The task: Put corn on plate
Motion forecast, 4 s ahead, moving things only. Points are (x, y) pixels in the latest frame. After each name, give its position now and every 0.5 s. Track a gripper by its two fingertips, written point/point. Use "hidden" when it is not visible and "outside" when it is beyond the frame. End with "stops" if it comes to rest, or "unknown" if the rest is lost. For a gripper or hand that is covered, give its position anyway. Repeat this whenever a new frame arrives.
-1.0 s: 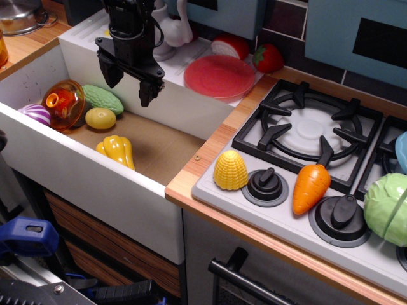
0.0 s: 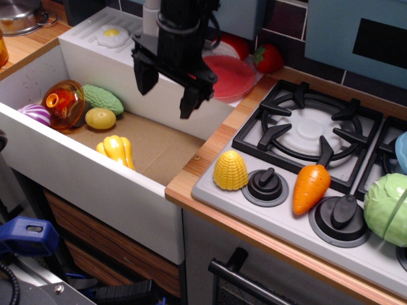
yellow toy corn: (230, 171) (230, 171) (230, 171) (230, 171) (230, 171) (230, 171) (230, 171) (218, 113) (205, 66)
black gripper: (143, 94)/(185, 118) (169, 89)/(215, 114) (186, 130)/(232, 158) (180, 150)/(225, 180) (191, 153)/(235, 180) (207, 159)/(250, 184) (214, 166)/(245, 183) (205, 108)/(232, 126) (197, 64)/(215, 79)

